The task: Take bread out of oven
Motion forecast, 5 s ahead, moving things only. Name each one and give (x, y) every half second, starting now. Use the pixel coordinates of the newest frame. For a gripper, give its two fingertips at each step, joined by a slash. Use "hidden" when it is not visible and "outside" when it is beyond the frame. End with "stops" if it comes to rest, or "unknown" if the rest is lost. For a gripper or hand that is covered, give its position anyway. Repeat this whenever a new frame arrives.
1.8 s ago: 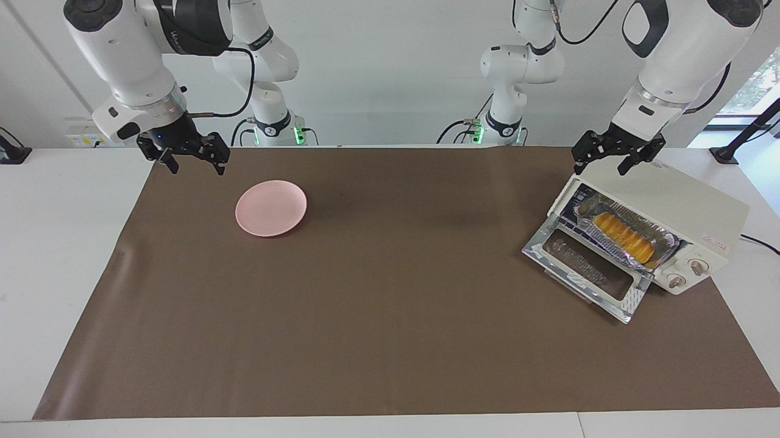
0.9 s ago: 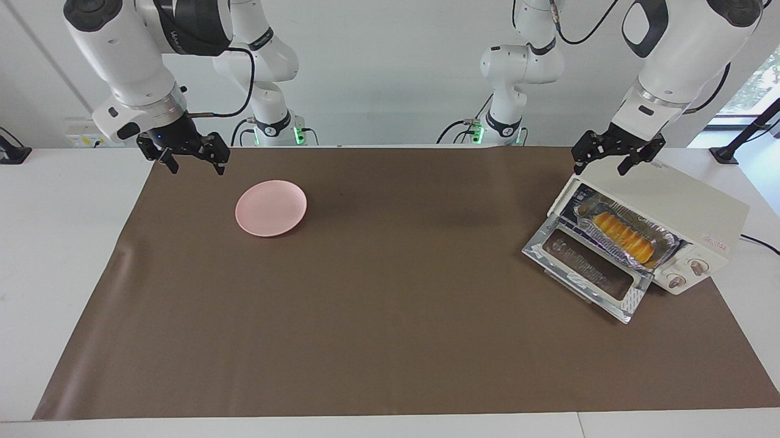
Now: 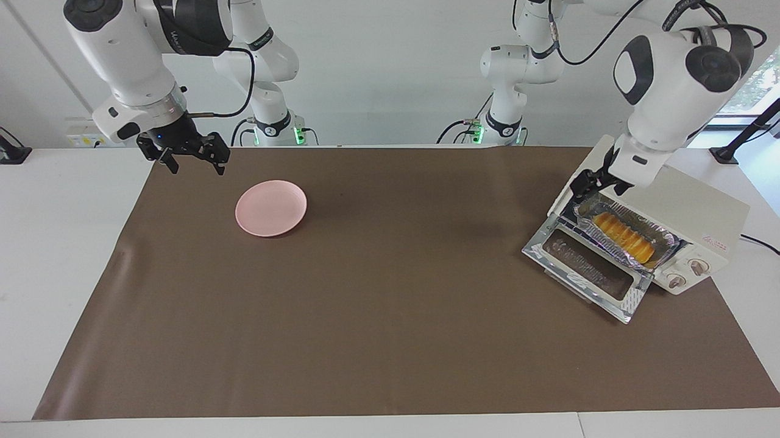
aluminium foil tray: (628, 232) (628, 232) (628, 232) (628, 232) (628, 232) (624, 236) (607, 250) (569, 266) (491, 262) (439, 248) (410, 245)
ridged yellow bread: (624, 237) (624, 237) (624, 237) (624, 237) (624, 237) (622, 241) (606, 257) (564, 275) (479, 270) (429, 255) (402, 252)
robot's left gripper: (580, 197)/(618, 189) (572, 252)/(606, 235) (584, 256)/(614, 235) (587, 254)/(615, 233) (583, 257)/(608, 235) (586, 253)/(600, 241) (591, 252)/(592, 251) (535, 272)/(536, 271) (448, 262)/(449, 262) (408, 248)/(409, 248) (379, 241)/(380, 241)

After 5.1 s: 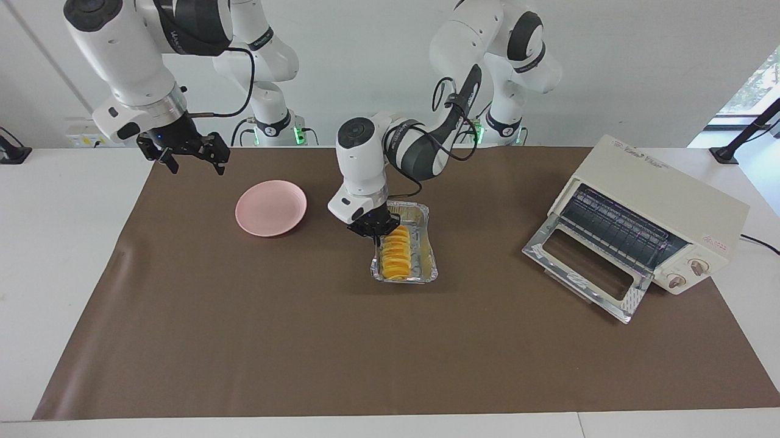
aluminium foil tray: (405, 245) (391, 239) (392, 240) (390, 241) stops
ridged yellow bread: (396, 252) (384, 246) (386, 248) (384, 248) stops
robot's left gripper: (376, 243)/(377, 242) (366, 237)/(366, 237) (368, 239)/(368, 239) (365, 240)/(367, 240) (353, 245)/(379, 242) (419, 230)/(459, 223) (564, 194)/(607, 188) (584, 174)/(625, 169) (582, 152)/(621, 150) (580, 152)/(620, 151) (576, 158)/(615, 157)
robot's right gripper: (177, 170)/(220, 171) (182, 170)/(225, 171) (191, 178)/(234, 177) (195, 179)/(237, 179) (194, 179)/(236, 179) (213, 199)/(254, 196) (302, 227)/(339, 223) (338, 232)/(371, 231) (337, 233)/(367, 233) (338, 234)/(366, 234) (350, 233)/(362, 233)

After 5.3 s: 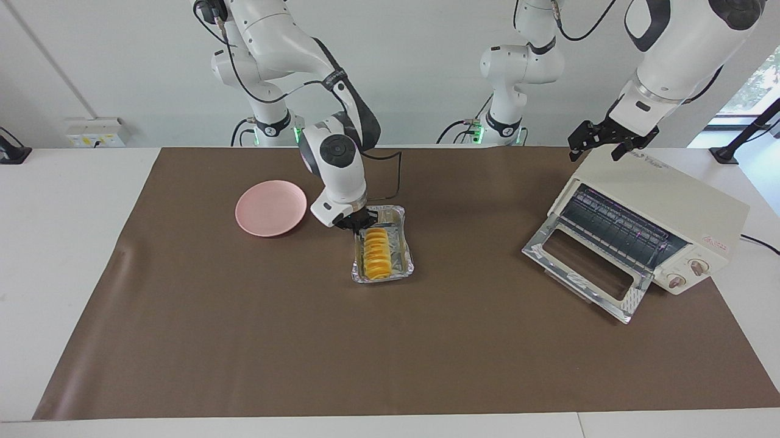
aluminium foil tray: (381, 246) (339, 262) (297, 272) (254, 281) stops
ridged yellow bread: (377, 253) (335, 271) (295, 280) (254, 289) (248, 288) (247, 287) (247, 287) (249, 287) (244, 271) (239, 245) (251, 207)
robot's right gripper: (356, 233)/(356, 233) (313, 246)/(313, 246) (244, 262)/(245, 262) (235, 263)/(236, 263) (228, 258)/(237, 258) (237, 256)/(270, 257) (233, 268)/(267, 269) (246, 271)/(264, 271) (250, 265)/(253, 265) (238, 220)/(240, 220) (253, 188)/(255, 188)

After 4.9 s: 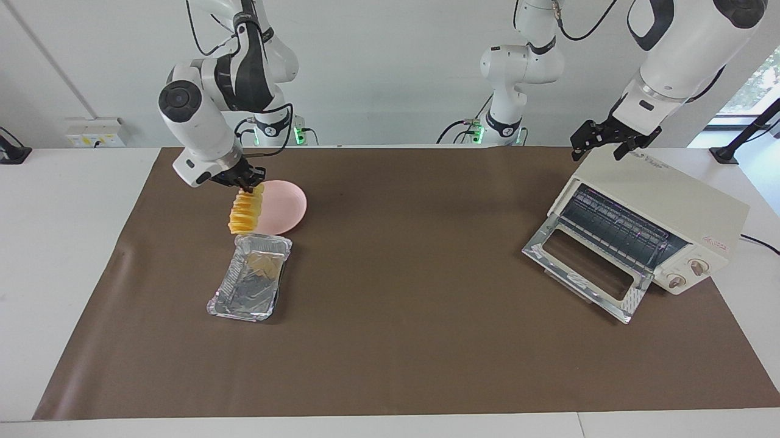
ridged yellow bread: (246, 208) (276, 200) stops
robot's right gripper: (248, 190)/(250, 190) (278, 183)/(279, 183) (279, 187)/(280, 187) (276, 189)/(278, 189) (267, 191)/(279, 191) (238, 183)/(273, 183) (202, 154)/(244, 155) (180, 165)/(223, 168) (175, 166)/(218, 169) (170, 165)/(212, 169) (164, 166)/(206, 170)

